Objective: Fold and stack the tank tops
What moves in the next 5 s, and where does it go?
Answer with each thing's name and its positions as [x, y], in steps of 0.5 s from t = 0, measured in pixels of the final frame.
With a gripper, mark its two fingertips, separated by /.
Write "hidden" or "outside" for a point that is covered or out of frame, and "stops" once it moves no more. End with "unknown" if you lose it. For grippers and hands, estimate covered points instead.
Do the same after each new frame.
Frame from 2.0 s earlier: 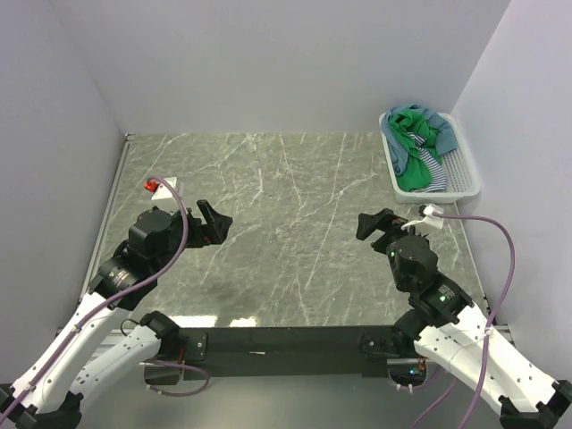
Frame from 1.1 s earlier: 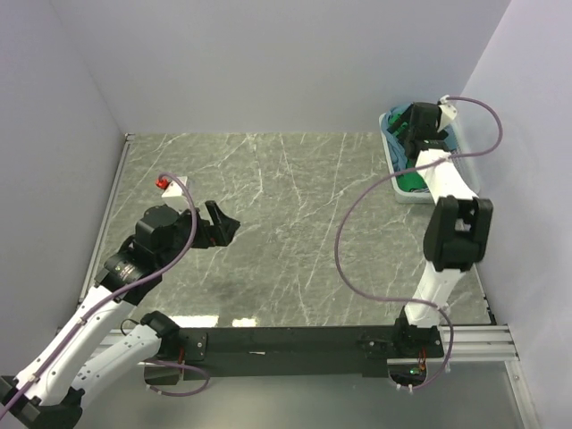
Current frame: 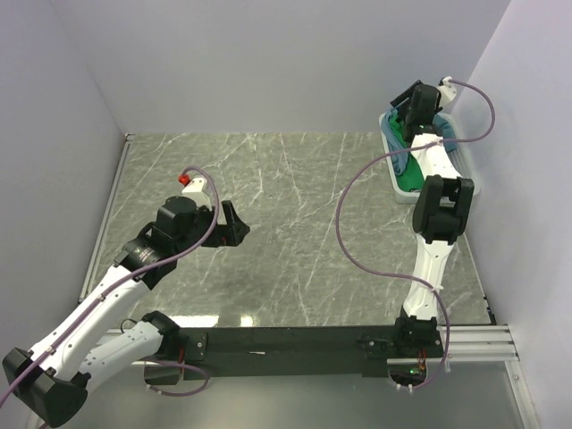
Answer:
green tank top: [414, 149] [414, 149] [416, 150] [422, 134] [405, 110] [292, 170] [290, 237] [290, 237] [290, 237] [290, 236] [295, 225]
robot's left gripper: [220, 227]/[248, 228] [221, 227]/[248, 228] [221, 227]/[249, 228] [222, 227]/[249, 228] [217, 224]/[245, 224] [210, 216]/[234, 208] [220, 251]/[238, 242] [245, 286]/[265, 280] [260, 287]/[275, 283] [266, 281]/[266, 281] [249, 243]/[249, 243]
robot's right gripper: [399, 98]/[411, 112] [401, 116]/[406, 121] [412, 115]/[412, 115] [452, 71]/[452, 71] [414, 56]/[414, 56] [320, 110]/[320, 110] [316, 171]/[335, 175] [318, 257]/[333, 259] [315, 263]/[331, 266] [320, 263]/[321, 263] [341, 235]/[341, 235]

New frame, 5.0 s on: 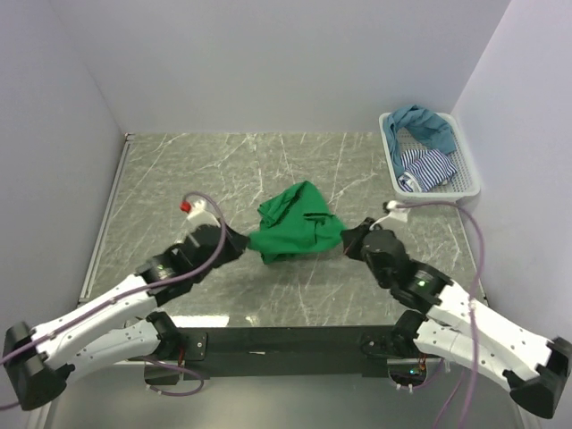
green tank top: [296, 224] [291, 204] [306, 215] [296, 222] [286, 229] [286, 229] [286, 229] [288, 229] stops
robot's left gripper: [248, 239]/[248, 239] [217, 166]/[217, 166] [217, 152]/[217, 152] [222, 162]/[234, 152] [225, 211]/[238, 200] [219, 271]/[230, 260] [227, 281]/[237, 272] [240, 280]/[240, 280] [248, 279]/[251, 277] [231, 249]/[242, 238] [213, 205]/[222, 195]
robot's right gripper: [344, 232]/[344, 232] [384, 170]/[384, 170] [384, 140]/[384, 140] [314, 129]/[332, 134] [352, 201]/[370, 208] [361, 249]/[377, 257] [360, 259]/[372, 266] [365, 267]/[365, 267] [379, 243]/[379, 243] [354, 251]/[363, 254] [260, 281]/[267, 279]

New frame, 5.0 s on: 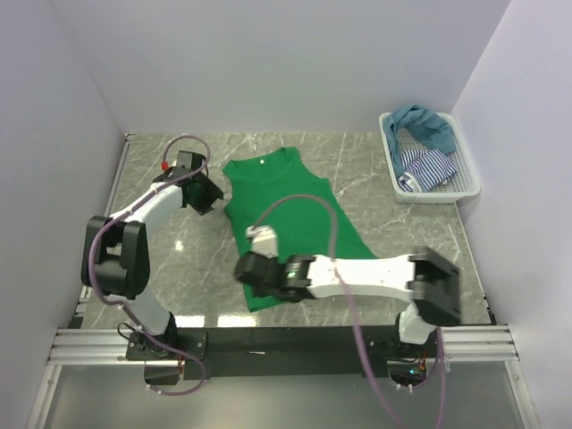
green tank top: [291, 230] [291, 230] [291, 230] [291, 230] [291, 230] [291, 230] [293, 230] [292, 230] [283, 233] [270, 239] [277, 238]
robot's left gripper: [212, 207]/[221, 198] [212, 211]/[221, 202] [215, 212]/[224, 203] [216, 216]/[227, 205] [218, 216]/[228, 205] [222, 227]/[231, 218] [223, 220]/[229, 215] [229, 215]/[230, 213] [216, 211]/[216, 211] [201, 213]/[201, 213] [224, 200]/[224, 200]
robot's right gripper: [253, 284]/[261, 282] [239, 302]/[248, 297] [243, 304]/[250, 300] [247, 305]/[252, 302] [251, 305]/[251, 305] [256, 290]/[256, 290] [261, 294]/[261, 294] [265, 295]/[265, 295] [243, 306]/[243, 306] [228, 315]/[228, 315] [254, 305]/[254, 305]

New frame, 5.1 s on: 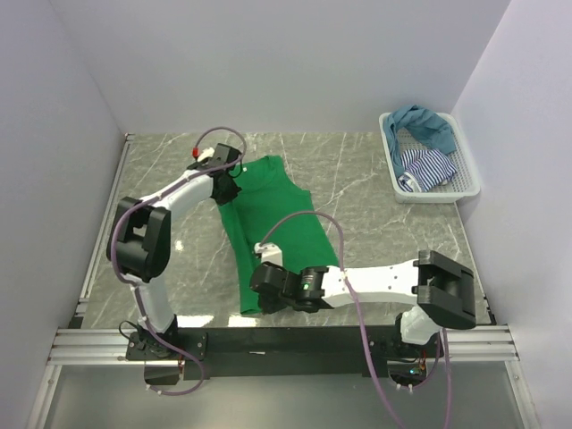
robot's left gripper: [230, 199]/[230, 199] [246, 200]/[246, 200] [251, 201]/[251, 201] [251, 202]/[257, 200] [231, 189]/[238, 185] [203, 192]/[203, 192] [213, 189]/[213, 189] [220, 176]/[220, 176] [233, 170]/[233, 170] [236, 171]/[236, 171] [238, 157]/[239, 156]
robot's right gripper: [260, 304]/[260, 304] [280, 302]/[280, 302] [286, 303]/[286, 303] [289, 303]/[289, 303] [282, 297]/[289, 295] [265, 303]/[267, 303] [263, 307]/[263, 307] [261, 309]/[261, 309] [261, 310]/[261, 310] [254, 315]/[254, 315] [237, 310]/[237, 310]

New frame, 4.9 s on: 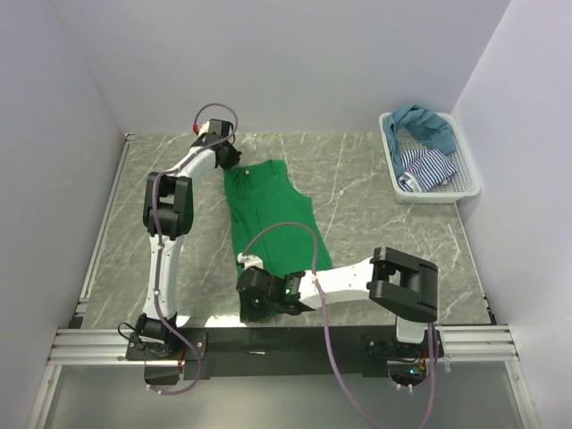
green tank top: [278, 243] [278, 243] [277, 243] [274, 243] [271, 244] [268, 244] [265, 243] stops
robot's left gripper: [238, 162]/[238, 162] [228, 138]/[235, 131] [218, 167]/[221, 163] [228, 181]/[232, 178] [233, 176]/[235, 174] [239, 167]/[241, 165] [241, 150]/[250, 143] [251, 145]/[258, 139] [287, 242]/[295, 241] [300, 288]/[312, 289] [310, 299]/[320, 301]
robot's right gripper: [242, 315]/[242, 315] [219, 285]/[223, 284] [254, 279]/[267, 275] [263, 296]/[276, 291] [255, 299]/[267, 294] [237, 302]/[249, 298] [233, 289]/[248, 286] [297, 218]/[312, 221] [306, 211]/[319, 213] [310, 211]/[310, 211] [314, 211]/[314, 211]

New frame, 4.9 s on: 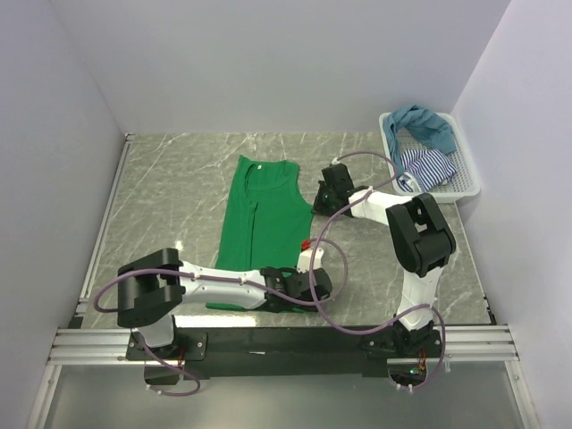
green tank top: [264, 240] [267, 240] [275, 239] [275, 239] [271, 238] stops
robot's left gripper: [310, 298]/[320, 300] [315, 305]/[316, 305] [317, 303]/[317, 303] [296, 302]/[296, 302] [276, 302]/[276, 302] [261, 305]/[261, 305] [255, 307]/[255, 307] [251, 306]/[259, 304] [246, 286]/[256, 282] [240, 277]/[250, 274] [241, 275]/[251, 272]
robot's right gripper: [314, 211]/[314, 211] [317, 212]/[317, 212] [329, 216]/[329, 216] [330, 217]/[330, 217] [299, 202]/[299, 202] [283, 205]/[283, 205] [279, 207]/[279, 207] [274, 202]/[283, 202] [313, 177]/[315, 177] [305, 158]/[305, 158] [300, 165]/[300, 165]

